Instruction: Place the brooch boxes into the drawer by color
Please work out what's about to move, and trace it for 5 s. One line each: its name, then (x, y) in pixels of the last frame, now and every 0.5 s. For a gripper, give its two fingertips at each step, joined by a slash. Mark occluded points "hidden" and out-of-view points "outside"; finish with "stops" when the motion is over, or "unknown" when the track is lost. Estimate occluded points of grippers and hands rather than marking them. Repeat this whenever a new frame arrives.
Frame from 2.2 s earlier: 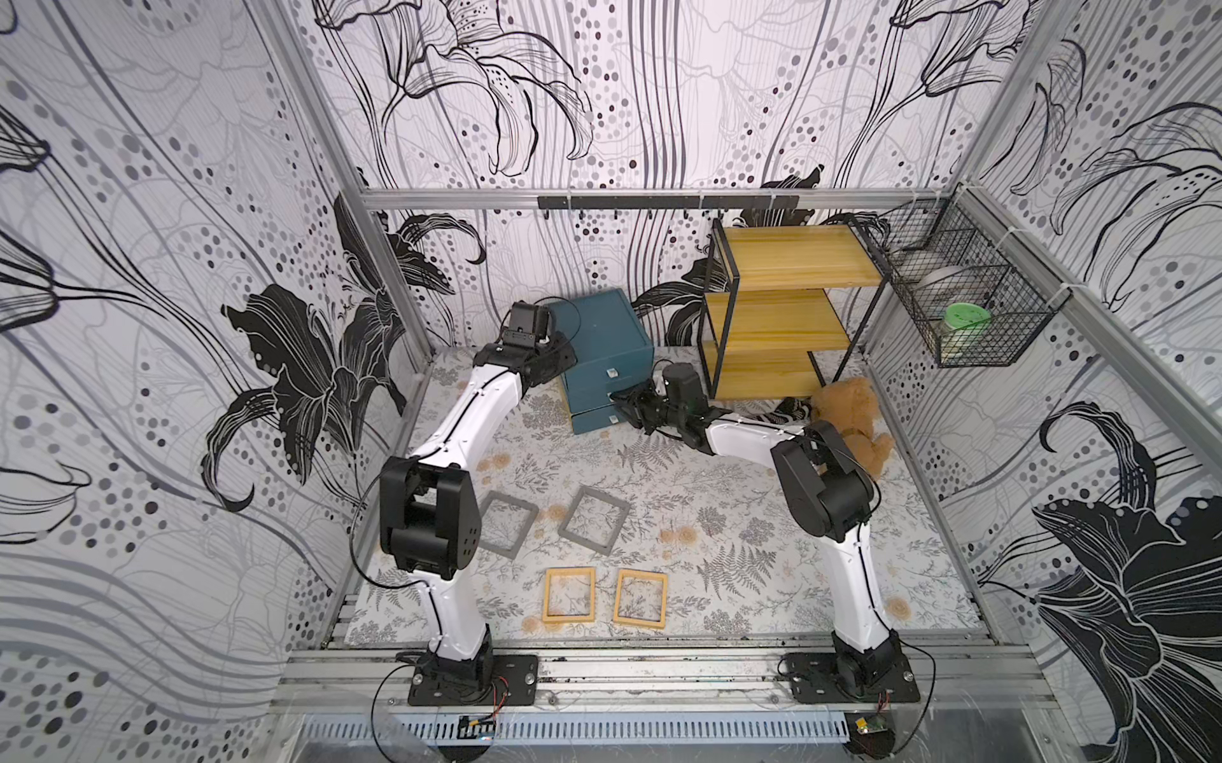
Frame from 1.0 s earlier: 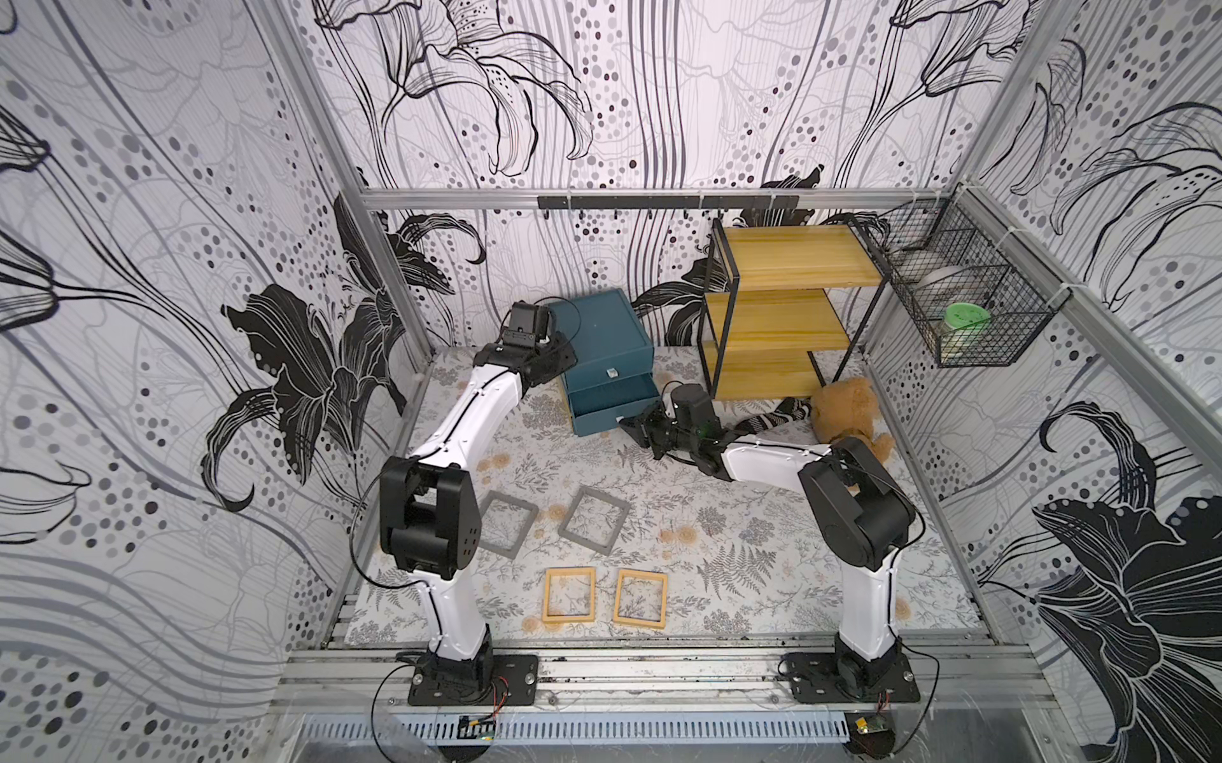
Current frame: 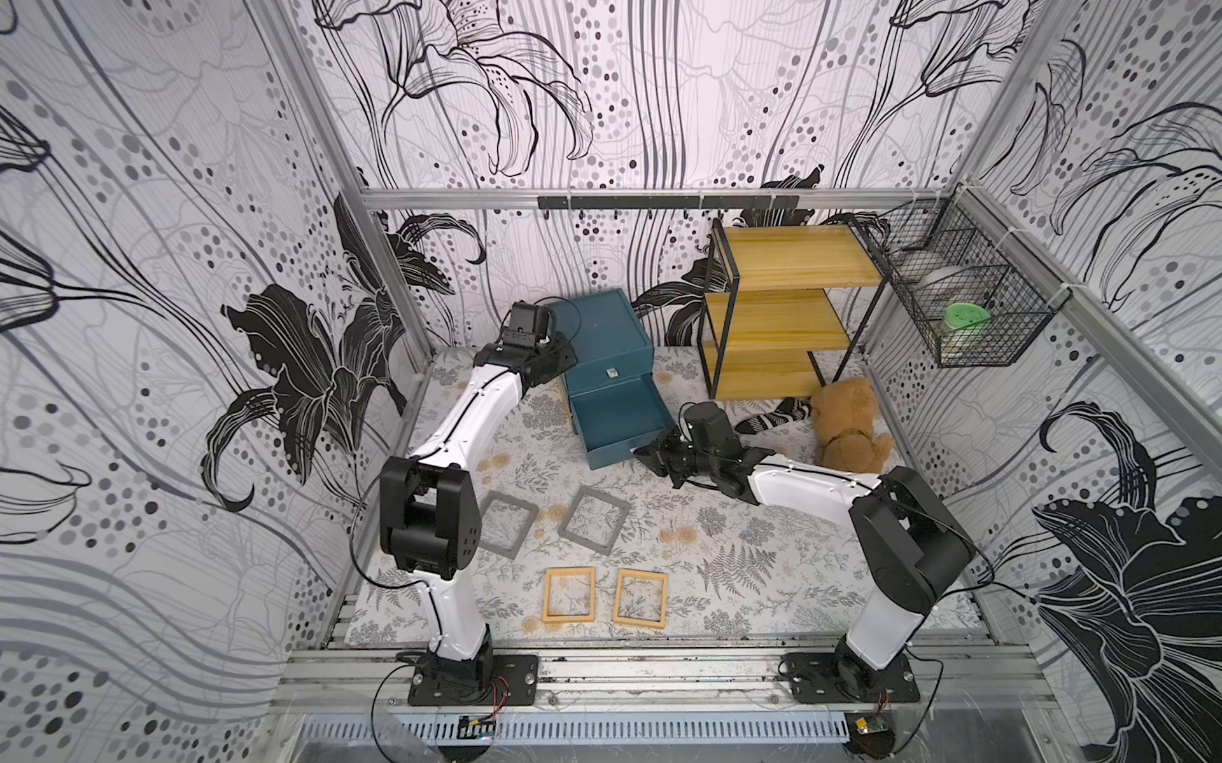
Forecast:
left gripper: (569, 349)/(573, 362) (569, 349)/(573, 362) (569, 349)/(573, 362) (552, 347)/(556, 362) (559, 442)/(566, 457) (573, 507)/(582, 520) (576, 524)/(586, 533) (573, 521)/(586, 529) stops
right gripper: (638, 450)/(634, 456) (638, 451)/(638, 461) (639, 444)/(641, 455) (655, 425)/(659, 437) (677, 452)/(681, 463) (690, 474)/(693, 483) (692, 482)/(696, 491) stops

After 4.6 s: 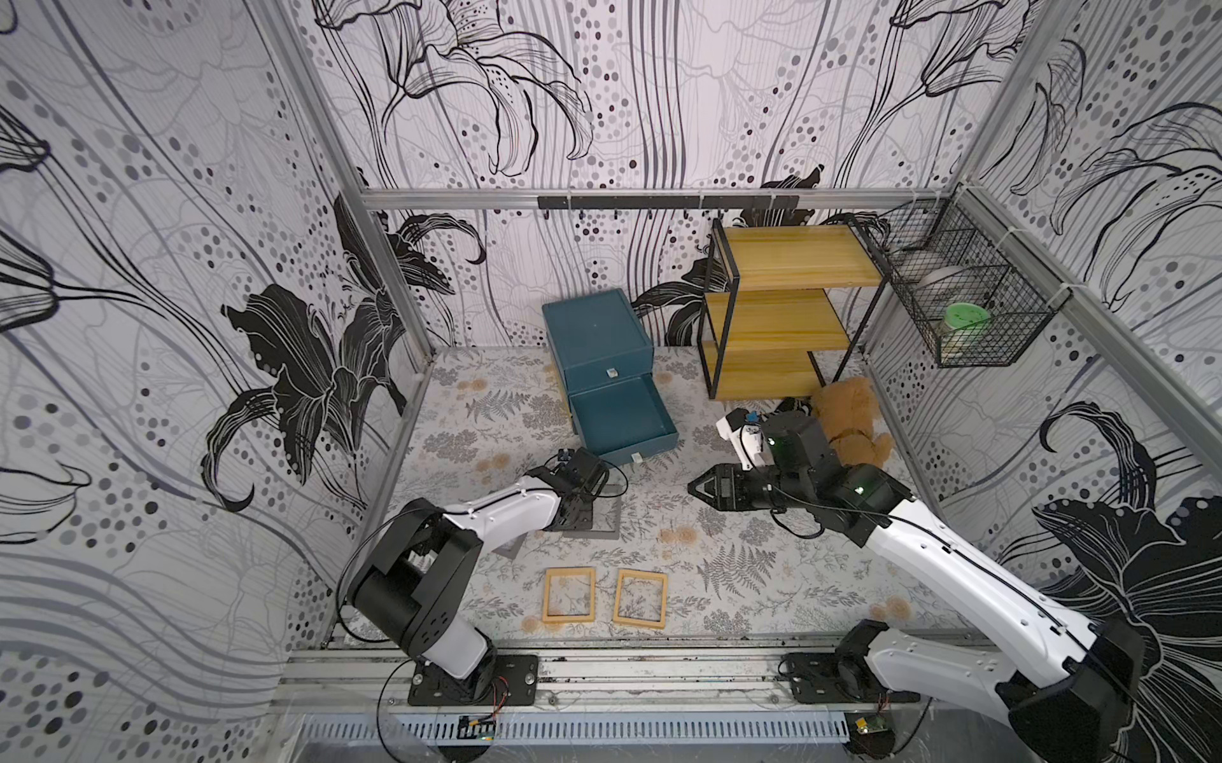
grey square brooch box: (592, 513) (586, 504) (575, 479) (598, 437) (620, 412) (624, 411) (623, 416) (621, 421) stops
left gripper: (577, 523)/(584, 526) (569, 521)/(577, 525) (557, 496)/(565, 500) (579, 451)/(587, 455) (609, 421)/(616, 425) (621, 417)/(629, 421) (623, 419)/(632, 423) (624, 421)/(635, 425) (599, 427)/(612, 431) (567, 434)/(582, 438) (535, 441)/(552, 444)
right gripper: (685, 485)/(689, 494) (685, 485)/(689, 494) (685, 475)/(689, 485) (689, 468)/(692, 478) (695, 460)/(699, 471) (698, 455)/(702, 466) stops

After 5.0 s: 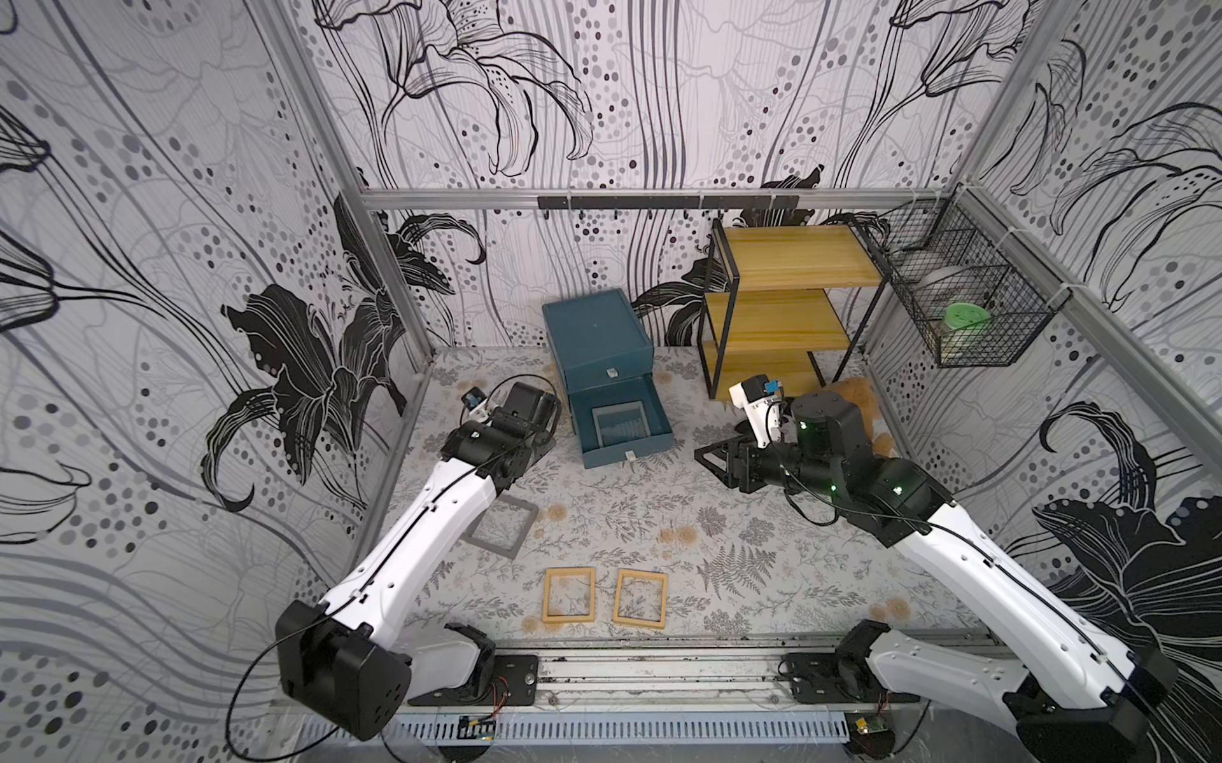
grey square brooch box: (502, 523) (502, 523) (502, 523) (502, 523) (502, 523) (502, 523) (502, 523) (501, 521) (500, 511) (507, 502) (525, 506)
left gripper: (535, 441)/(552, 444) (524, 479)/(541, 480) (519, 502)/(536, 502) (521, 504)/(538, 505) (521, 505)/(538, 510) (521, 507)/(537, 513) (522, 510)/(534, 516) (523, 514)/(530, 521) (522, 508)/(527, 514) (522, 503)/(528, 508) (528, 515)/(535, 520)

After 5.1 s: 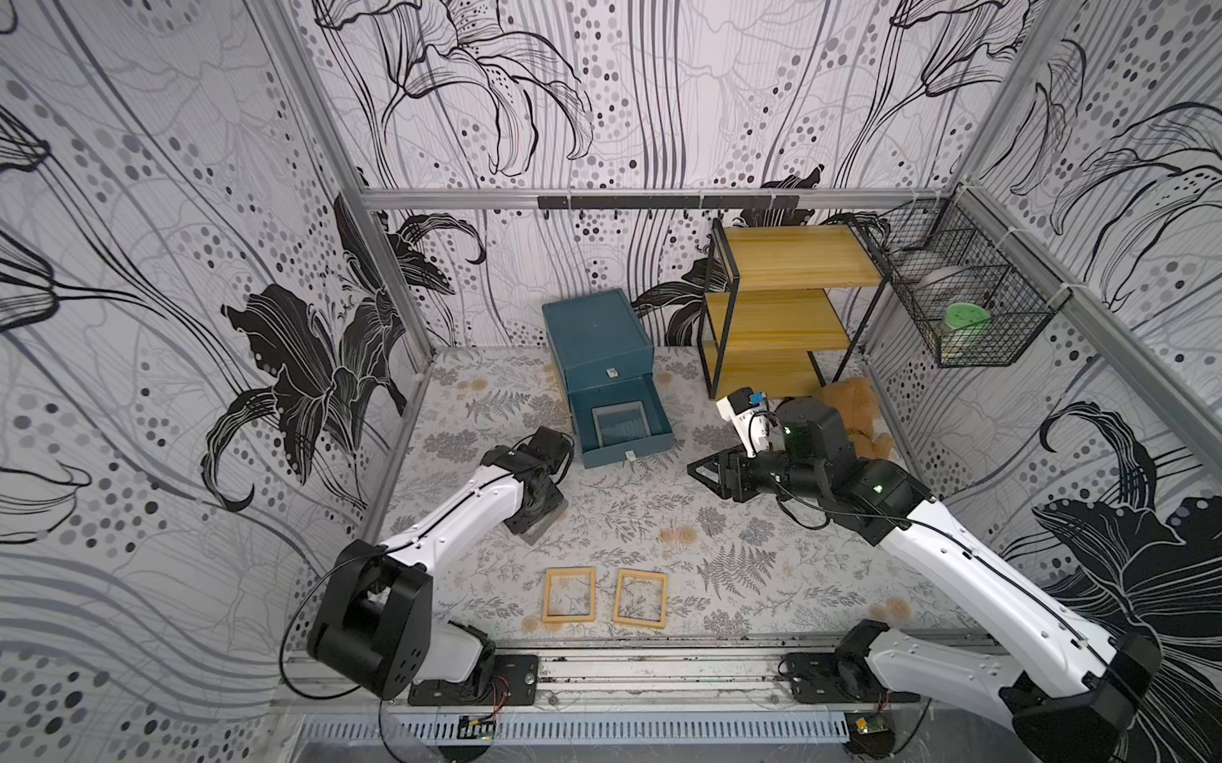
grey square brooch box: (529, 507) (521, 521) (527, 523) (558, 475) (588, 427) (614, 410) stops
left gripper: (529, 517)/(537, 523) (508, 549)/(517, 555) (504, 555)/(512, 561) (528, 504)/(536, 510) (552, 454)/(560, 459) (582, 436)/(589, 441) (590, 437)/(598, 443) (590, 436)/(600, 443) (590, 432)/(604, 439) (591, 424)/(607, 432) (589, 405)/(606, 411)

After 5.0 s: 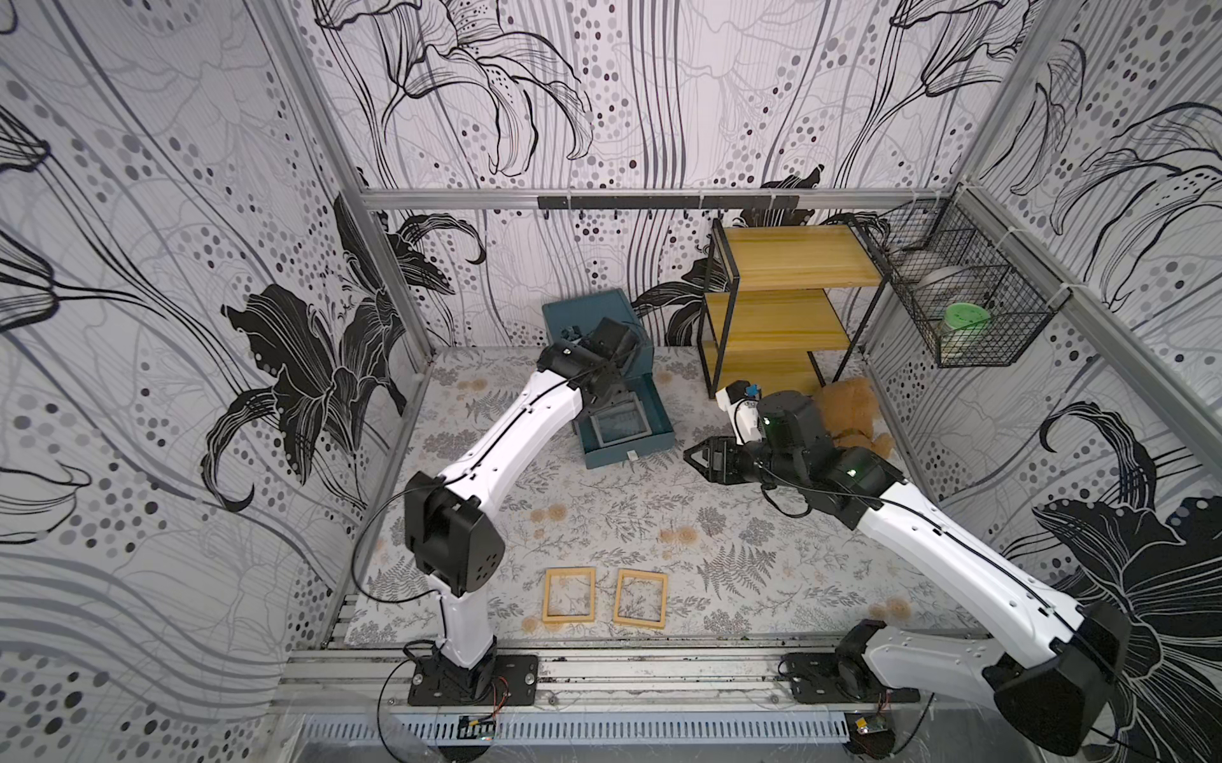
teal middle drawer: (621, 420) (621, 420) (621, 420) (621, 418) (621, 417) (616, 406) (608, 387) (605, 376) stops
grey square brooch box: (621, 425) (621, 425) (621, 425) (621, 424) (621, 421) (617, 411) (613, 401) hidden hidden hidden hidden
grey square brooch box: (617, 418) (617, 418) (617, 418) (617, 417) (618, 415) (614, 404) (606, 386) (603, 378) hidden hidden hidden
left gripper: (588, 401)/(605, 406) (556, 359)/(561, 376) (563, 354)/(566, 370) stops
right gripper: (682, 450)/(685, 462) (670, 443)/(674, 454) (663, 454)/(670, 467) (654, 453)/(661, 465) (645, 446)/(651, 457) (634, 431)/(638, 440) (623, 409)/(626, 418) (619, 400)/(623, 410) (626, 408)/(631, 420) (631, 416)/(637, 429) (617, 414)/(625, 425)

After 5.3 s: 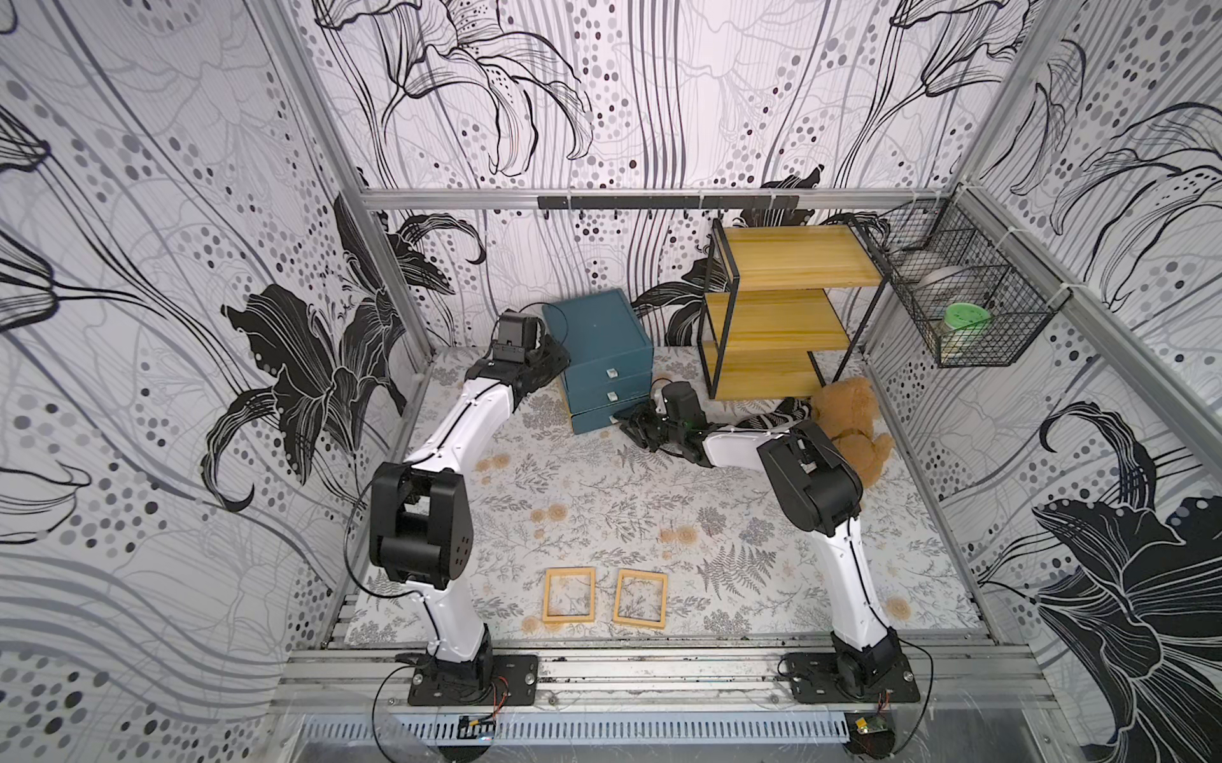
teal bottom drawer: (603, 391) (603, 391) (603, 391) (609, 404) (615, 420) (620, 432) stops
left gripper: (565, 351)/(567, 366) (565, 351)/(567, 366) (565, 351)/(567, 366) (565, 351)/(567, 366) (565, 351)/(567, 366) (565, 351)/(567, 366) (565, 351)/(567, 366) (576, 398)/(579, 414) (590, 456)/(594, 473) (609, 540)/(609, 557) (626, 570)/(619, 588)
right gripper: (613, 414)/(621, 425) (611, 414)/(615, 422) (613, 414)/(615, 420) (619, 428)/(621, 434) (626, 444)/(628, 450) (631, 457)/(633, 463) (631, 458)/(638, 469) (651, 463)/(657, 474) (674, 471)/(678, 481) (695, 515)/(699, 525) (697, 525)/(701, 534)

